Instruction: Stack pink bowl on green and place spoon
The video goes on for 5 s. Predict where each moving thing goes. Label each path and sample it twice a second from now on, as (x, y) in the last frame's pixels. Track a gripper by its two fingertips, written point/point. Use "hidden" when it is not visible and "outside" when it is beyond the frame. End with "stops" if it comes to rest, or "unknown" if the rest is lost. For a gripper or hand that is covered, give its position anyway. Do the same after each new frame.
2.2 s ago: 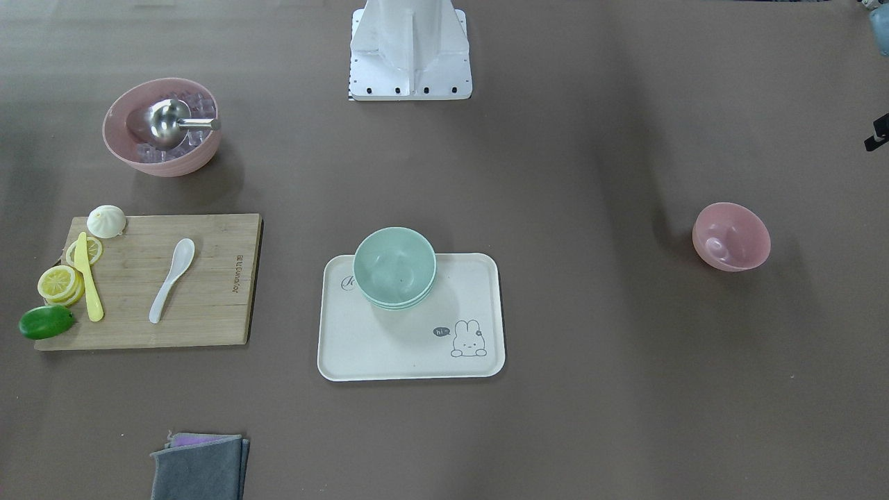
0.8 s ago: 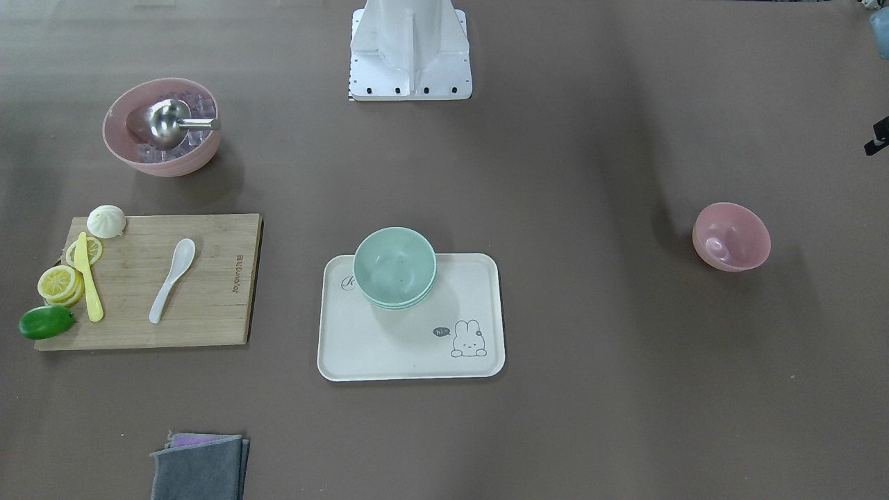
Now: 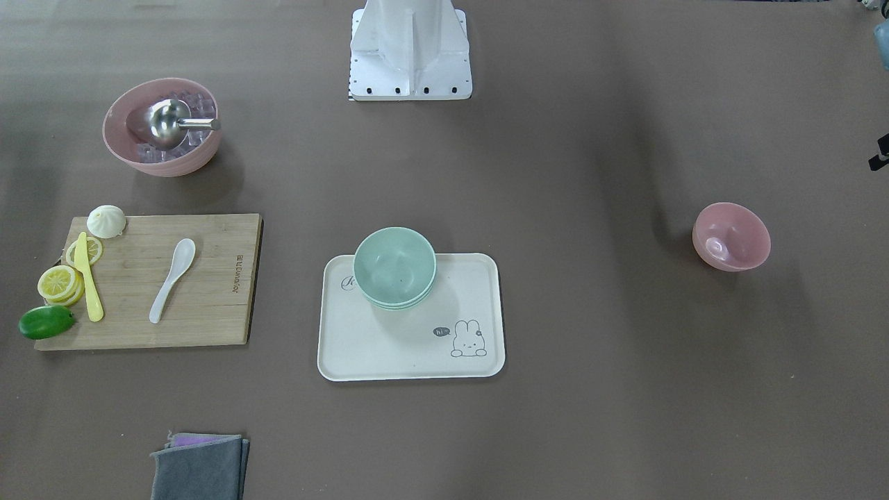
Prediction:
small pink bowl: (731, 237) (731, 237) (731, 237) (731, 237) (731, 237) (731, 237) (731, 237) (722, 231) (675, 227) (615, 227) (516, 233)
robot's left gripper: outside/(875, 166) outside/(877, 179) (878, 199)/(832, 197) (830, 211)/(784, 207) (804, 222)/(764, 217) (781, 228)/(746, 223) (769, 230)/(747, 227) (755, 230)/(750, 229) (724, 224)/(723, 223) (644, 231)/(642, 231) (527, 225)/(525, 225)
robot's right gripper: outside outside outside outside outside outside outside outside outside (58, 252)/(4, 265) (141, 269)/(89, 275)

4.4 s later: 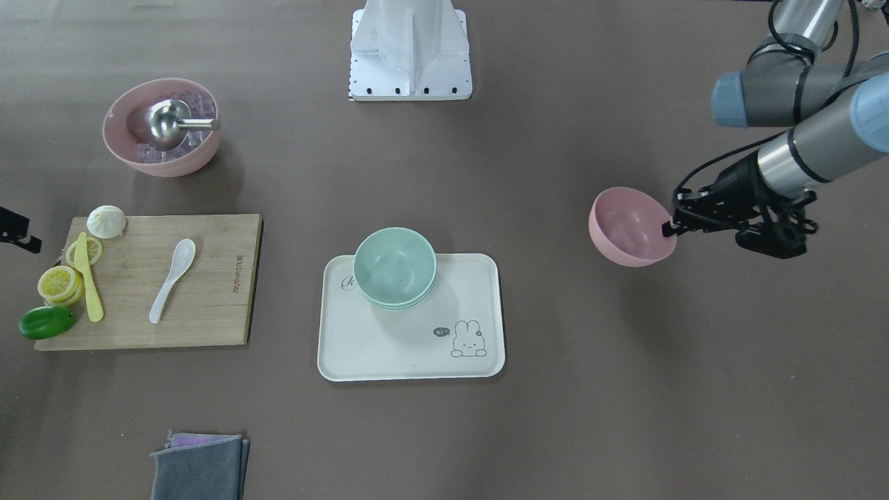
small pink bowl: (632, 226) (533, 232) (434, 238) (401, 241) (386, 244) (388, 253) (394, 263) stops
white spoon: (174, 276) (174, 276) (174, 276) (174, 276) (174, 276) (174, 276) (174, 275) (244, 270) (319, 265) (363, 265) (367, 270)
robot's left gripper: (665, 232)/(663, 231) (543, 226)/(540, 225) (469, 236)/(467, 236) (440, 238)/(437, 238) (432, 241)/(430, 241) (436, 249)/(432, 249) (457, 250)/(411, 243) (521, 247)/(468, 236) (699, 235)/(646, 218) (774, 230)/(719, 212) (780, 232)/(726, 215)
robot's right gripper: (41, 249)/outside (128, 267)/(75, 274) (182, 278)/(131, 279) (184, 286)/(136, 281) (194, 282)/(148, 277) (195, 283)/(153, 278) (185, 281)/(173, 280) (206, 286)/(195, 285) (311, 285)/(299, 283) (387, 270)/(375, 266) (393, 273)/(372, 266)

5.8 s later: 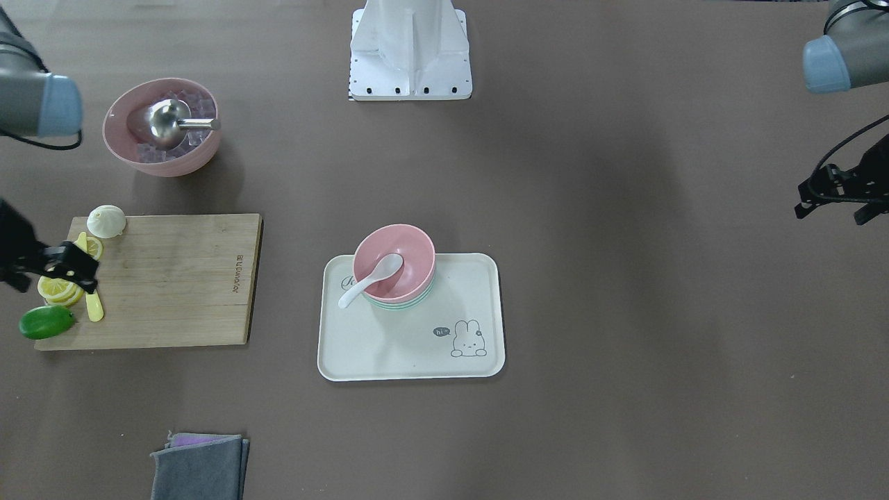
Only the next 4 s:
robot's left gripper: (861, 220)/(806, 213) outside/(855, 200) outside outside outside outside outside outside outside
robot's right gripper: (95, 291)/(32, 290) outside outside outside outside outside outside outside outside

